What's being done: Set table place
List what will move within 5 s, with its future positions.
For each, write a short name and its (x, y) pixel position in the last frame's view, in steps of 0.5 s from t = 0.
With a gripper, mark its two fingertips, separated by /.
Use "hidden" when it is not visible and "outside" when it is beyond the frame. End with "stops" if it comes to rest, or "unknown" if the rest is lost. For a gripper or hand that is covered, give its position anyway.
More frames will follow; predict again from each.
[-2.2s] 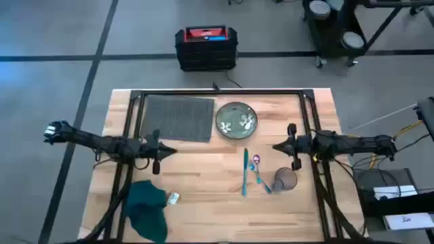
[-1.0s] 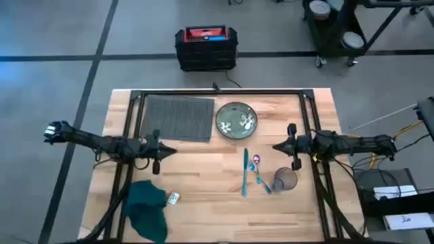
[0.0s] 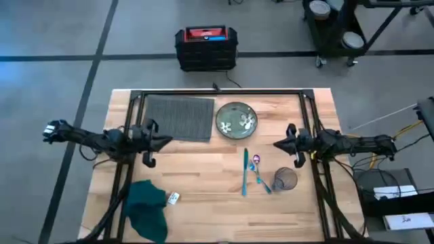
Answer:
dark green cloth napkin: (146, 209) (146, 209) (146, 209) (147, 210) (159, 205) (199, 175) (204, 164) (204, 157) (195, 155) (204, 156) (205, 155)
left gripper: (173, 138)/(173, 139) (161, 155)/(159, 158) (155, 186)/(146, 190) (150, 197)/(141, 203) (155, 192)/(154, 194) (192, 160)/(191, 162) (198, 153)/(197, 155) (195, 148)/(195, 150) (182, 144)/(182, 146) (183, 140)/(183, 151) (192, 144)/(193, 156)
right gripper: (273, 144)/(273, 145) (275, 140)/(275, 141) (273, 142)/(273, 143) (271, 141)/(271, 146) (269, 138)/(269, 146) (255, 136)/(255, 144) (231, 144)/(232, 154) (217, 149)/(218, 158) (218, 148)/(218, 150) stops

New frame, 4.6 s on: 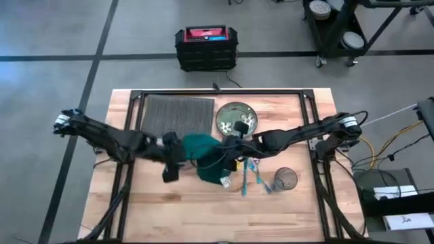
dark green cloth napkin: (206, 157) (205, 155) (204, 153) (204, 153) (204, 153) (202, 154) (195, 166) (197, 170) stops
left gripper: (188, 148)/(187, 161) (193, 143)/(194, 155) (197, 141)/(199, 152) (195, 148)/(194, 158) (202, 150)/(202, 158) (199, 153)/(199, 155) (177, 158)/(176, 160) (183, 170)/(181, 175) (183, 171)/(179, 184) (185, 172)/(180, 185) (186, 174)/(181, 186)

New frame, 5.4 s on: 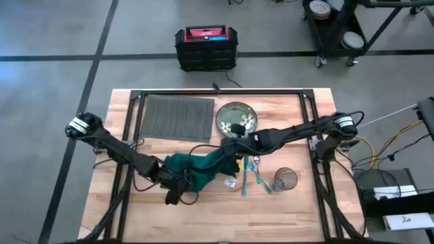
left gripper: (187, 176)/(180, 188) (189, 176)/(182, 188) (189, 177)/(182, 189) (192, 179)/(186, 190) (192, 181)/(189, 187) (188, 180)/(187, 182) (181, 174)/(180, 176) (177, 167)/(177, 169) (180, 167)/(180, 169) (180, 165)/(180, 167) (181, 164)/(181, 166)
right gripper: (222, 153)/(222, 155) (222, 153)/(222, 155) (222, 153)/(222, 155) (222, 153)/(222, 155) (222, 153)/(222, 155) (222, 153)/(222, 155) (223, 156)/(223, 158) (223, 155)/(225, 160) (218, 152)/(221, 163) (206, 167)/(209, 178) (208, 166)/(211, 175)

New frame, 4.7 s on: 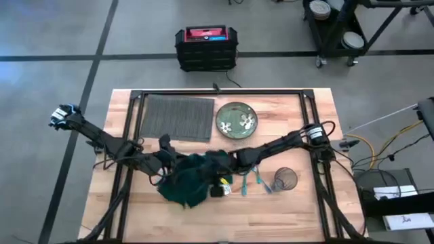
dark green cloth napkin: (191, 179) (197, 177) (203, 176) (203, 174) (202, 171) (193, 134) (193, 122) (191, 143) (189, 171) (187, 190) (189, 198)
left gripper: (180, 165)/(180, 167) (181, 163)/(181, 165) (181, 161)/(181, 163) (178, 155)/(178, 158) (175, 149)/(175, 151) (159, 116)/(159, 118) (151, 100)/(152, 102) (149, 140)/(150, 142) (149, 191)/(149, 193) (152, 229)/(152, 231) (153, 212)/(153, 224)
right gripper: (201, 174)/(205, 184) (212, 162)/(215, 169) (224, 150)/(225, 153) (227, 144)/(227, 146) (227, 139)/(227, 141) (238, 117)/(238, 119) (242, 106)/(242, 108) (239, 138)/(239, 140) (234, 180)/(235, 182) (230, 210)/(231, 212) (225, 193)/(229, 202)

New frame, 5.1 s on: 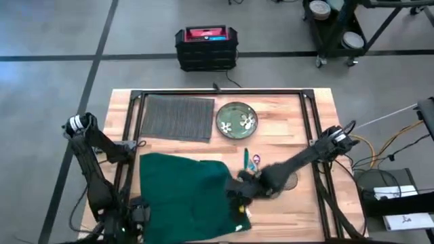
left gripper: (153, 207)/(153, 221) (174, 176)/(174, 187) (174, 178)/(174, 181) (172, 178)/(172, 180) (172, 178)/(172, 180) (172, 178)/(172, 180) (172, 178)/(172, 180) (173, 178)/(172, 180) (177, 181)/(176, 184) (181, 191)/(179, 197) (186, 202)/(182, 210)
right gripper: (224, 188)/(229, 199) (210, 157)/(214, 167) (205, 165)/(208, 174) (203, 184)/(207, 189) (205, 173)/(207, 176) (209, 162)/(211, 164) (214, 150)/(216, 152) (216, 144)/(218, 147) (215, 146)/(217, 155) (216, 162)/(219, 171) (217, 177)/(221, 187)

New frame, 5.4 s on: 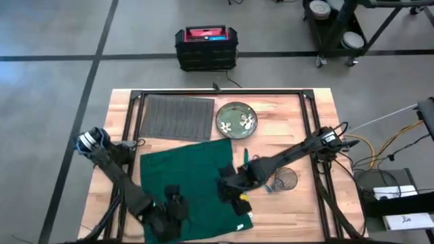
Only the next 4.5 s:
dark green cloth napkin: (191, 192) (191, 192) (191, 192) (191, 192) (191, 192) (190, 191) (189, 189) (189, 191) (188, 184) (188, 178)
left gripper: (189, 210)/(185, 220) (172, 227)/(167, 236) (163, 234)/(157, 242) (160, 236)/(155, 243) (158, 238)/(156, 242) (155, 240)/(154, 242) (151, 241)/(151, 243) (147, 229)/(147, 231) (146, 206)/(146, 208) (146, 190)/(146, 192)
right gripper: (218, 190)/(223, 199) (232, 209)/(237, 218) (238, 219)/(243, 228) (238, 222)/(241, 227) (238, 223)/(240, 225) (239, 218)/(240, 220) (241, 211)/(242, 213) (233, 211)/(234, 213) (223, 184)/(224, 186) (218, 163)/(218, 165)

